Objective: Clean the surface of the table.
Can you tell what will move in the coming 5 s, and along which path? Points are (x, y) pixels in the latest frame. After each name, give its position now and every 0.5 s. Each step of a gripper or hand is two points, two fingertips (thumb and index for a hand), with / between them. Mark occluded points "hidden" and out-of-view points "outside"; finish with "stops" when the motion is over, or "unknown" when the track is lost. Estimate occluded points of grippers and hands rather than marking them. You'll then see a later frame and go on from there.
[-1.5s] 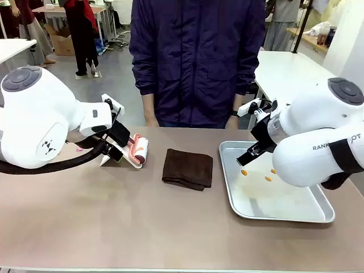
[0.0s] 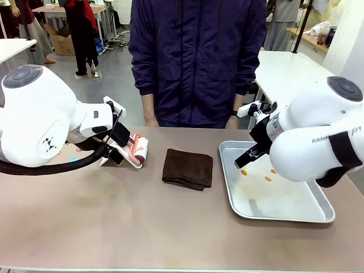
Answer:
robot's left gripper: (119, 163)/(100, 150) (98, 177)/(81, 168) (45, 124)/(30, 139) outside outside outside outside (53, 79)/(38, 95) (96, 106)/(75, 115) (111, 116)/(92, 125) (111, 114)/(91, 123)
robot's right gripper: (256, 152)/(237, 164) (260, 161)/(240, 160) (302, 153)/(293, 134) (361, 160)/(361, 132) outside outside outside (291, 120)/(273, 101) (231, 139)/(207, 125) (226, 157)/(200, 144) (224, 158)/(198, 146)

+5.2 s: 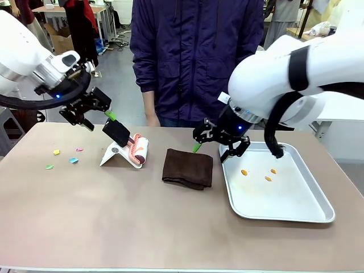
pink lint roller with black handle: (127, 141) (127, 141) (127, 141) (127, 141) (127, 141) (127, 141) (127, 141) (128, 141) (127, 137) (123, 126) (119, 116)
dark brown cloth: (188, 169) (188, 169) (188, 169) (188, 169) (188, 169) (188, 169) (187, 169) (187, 169) (187, 165) (187, 158) (188, 151)
robot's left gripper: (115, 120)/(95, 129) (126, 127)/(106, 137) (127, 131)/(106, 140) (126, 131)/(105, 141) (126, 131)/(105, 140) (128, 130)/(106, 140) (122, 135)/(111, 140) (124, 132)/(116, 136) (122, 132)/(118, 134) (122, 129)/(118, 132) (116, 113)/(113, 116)
robot's right gripper: (220, 161)/(195, 150) (206, 161)/(181, 153) (207, 167)/(182, 162) (207, 167)/(183, 164) (212, 170)/(188, 167) (212, 172)/(188, 169) (205, 172)/(192, 170) (201, 170)/(190, 168) (196, 169)/(193, 169) (195, 169)/(192, 169) (191, 153)/(189, 151)

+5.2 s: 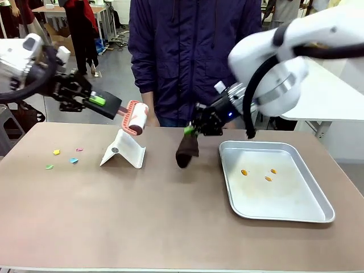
pink lint roller with black handle: (118, 111) (75, 123) (32, 135) (4, 143) (3, 145) stops
dark brown cloth: (188, 148) (238, 154) (288, 161) (324, 168) (331, 175) (336, 179) stops
hand on the right: (222, 129)/(226, 136) (222, 129)/(226, 136) (222, 129)/(225, 135) (222, 128)/(225, 135) (221, 128)/(225, 135) (221, 128)/(224, 135) (220, 123)/(221, 130) (223, 114)/(228, 123) (236, 113)/(255, 128) (237, 112)/(259, 129) (237, 112)/(259, 129)
robot's left gripper: (106, 105)/(103, 109) (49, 105)/(49, 111) outside outside outside stops
robot's right gripper: (188, 136)/(186, 134) (227, 132)/(227, 129) (292, 147)/(293, 144) (337, 162)/(338, 159) (344, 171)/(346, 169) stops

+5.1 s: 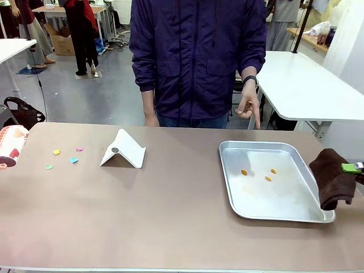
dark brown cloth: (333, 179) (307, 163) (303, 165) (297, 167) (288, 172) (277, 174) (266, 175) (253, 175) (252, 176) (256, 175) (267, 173)
hand on the left: (159, 130)/(155, 136) (160, 130)/(156, 136) (160, 130)/(156, 137) (159, 130)/(155, 137) (156, 130)/(152, 137) (150, 131)/(146, 138) (143, 134)/(139, 141) (141, 141)/(137, 148) (142, 134)/(138, 141) (156, 132)/(152, 138) (167, 131)/(163, 137)
hand on the right: (237, 112)/(259, 129) (236, 113)/(257, 130) (234, 114)/(255, 130) (232, 114)/(253, 130) (226, 111)/(237, 121) (219, 115)/(217, 119) (218, 130)/(221, 136) (219, 137)/(222, 143) (220, 131)/(223, 137) (222, 130)/(226, 137) (232, 132)/(235, 138)
robot's right gripper: (340, 170)/(341, 168) (313, 156)/(313, 154) (303, 153)/(301, 152) (299, 159)/(297, 158) (280, 166)/(278, 165) (266, 170)/(264, 170) (254, 170)/(253, 169) (241, 170)/(239, 170) (243, 175)/(242, 174) (250, 175)/(248, 175) (264, 173)/(262, 173)

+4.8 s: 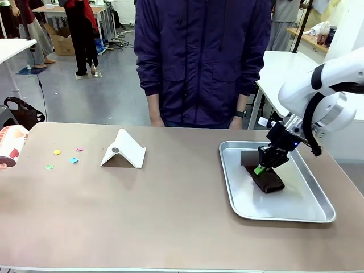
pink lint roller with black handle: (2, 146) (2, 146) (2, 146) (2, 146) (2, 146) (2, 146) (2, 146) (2, 146) (2, 146) (3, 149) (6, 156)
dark brown cloth: (263, 173) (274, 172) (279, 171) (283, 158) (297, 148) (330, 151) (332, 158) stops
hand on the left: (164, 131)/(160, 138) (170, 130)/(166, 137) (158, 128)/(153, 135) (155, 128)/(151, 134) (154, 127)/(150, 134) (158, 128)/(154, 134) (163, 129)/(159, 136) stops
hand on the right: (229, 131)/(232, 138) (236, 132)/(239, 138) (222, 129)/(226, 135) (226, 124)/(227, 131) (228, 122)/(229, 128) (229, 127)/(231, 133) (228, 129)/(231, 135) stops
robot's right gripper: (259, 174)/(257, 173) (269, 173)/(267, 172) (273, 166)/(271, 164) (274, 152)/(274, 149) (308, 136)/(310, 133) (340, 146)/(342, 143) stops

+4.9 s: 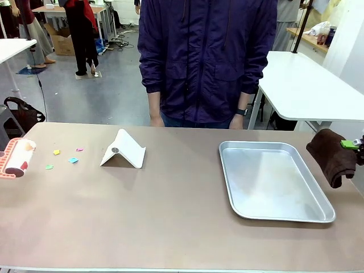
pink lint roller with black handle: (5, 156) (9, 158) (13, 160) (19, 161) (35, 157) (51, 154) (63, 151) (57, 143) (27, 136) (3, 149) (0, 156)
green paper scrap: (49, 167) (49, 167) (49, 167) (52, 166) (63, 162) (72, 159) hidden hidden hidden hidden hidden
blue paper scrap: (73, 160) (73, 160) (73, 160) (73, 160) hidden hidden hidden (92, 156) hidden hidden hidden
robot's left gripper: outside outside outside outside (17, 154)/(15, 159) (37, 151)/(34, 156) (52, 149)/(49, 153) (51, 144)/(49, 148) (5, 130)/(4, 134) outside outside

